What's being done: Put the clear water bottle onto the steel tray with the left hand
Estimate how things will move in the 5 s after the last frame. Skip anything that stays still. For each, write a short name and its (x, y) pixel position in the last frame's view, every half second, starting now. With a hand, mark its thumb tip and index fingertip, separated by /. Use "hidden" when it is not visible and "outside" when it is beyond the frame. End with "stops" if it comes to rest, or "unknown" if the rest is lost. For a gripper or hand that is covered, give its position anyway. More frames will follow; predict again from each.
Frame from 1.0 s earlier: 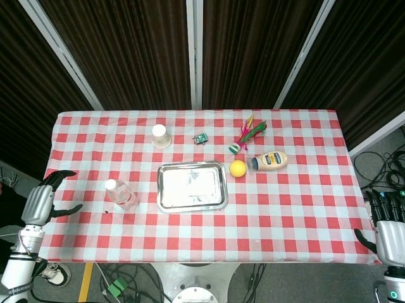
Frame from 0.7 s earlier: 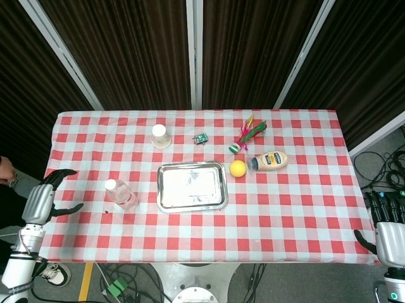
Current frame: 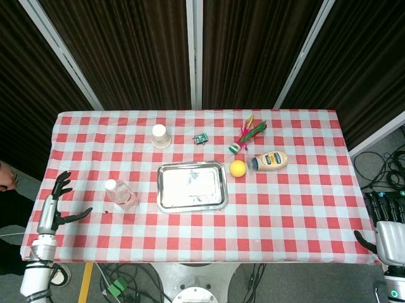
clear water bottle: (122, 194) (122, 194) (122, 194) (123, 190) (127, 171) (128, 164) (136, 166) (152, 163) (138, 154) (134, 150) (154, 165)
left robot hand: (92, 208)/(71, 172) (115, 210)/(96, 174) (131, 206)/(117, 174) (137, 195)/(129, 179) (142, 177)/(134, 161) (142, 170)/(134, 153) (149, 173)/(142, 154) (166, 170)/(158, 151) (152, 162)/(143, 142) (148, 158)/(138, 137) (167, 171)/(160, 151)
right robot hand: (355, 231)/(367, 193) (358, 231)/(373, 191) (360, 230)/(374, 192) (360, 230)/(375, 192) (360, 231)/(374, 192) stops

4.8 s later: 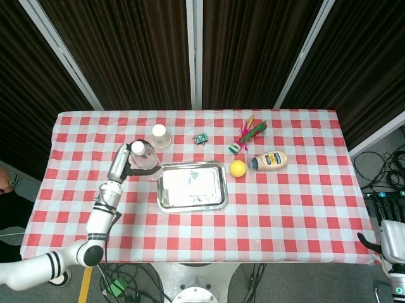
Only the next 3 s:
clear water bottle: (147, 161) (164, 171) (177, 178) (184, 180) stops
left robot hand: (161, 167)/(153, 147) (177, 178)/(169, 158) (189, 184)/(182, 164) (194, 187)/(186, 161) (197, 185)/(187, 151) (189, 161)/(175, 122) (124, 143)/(113, 111)

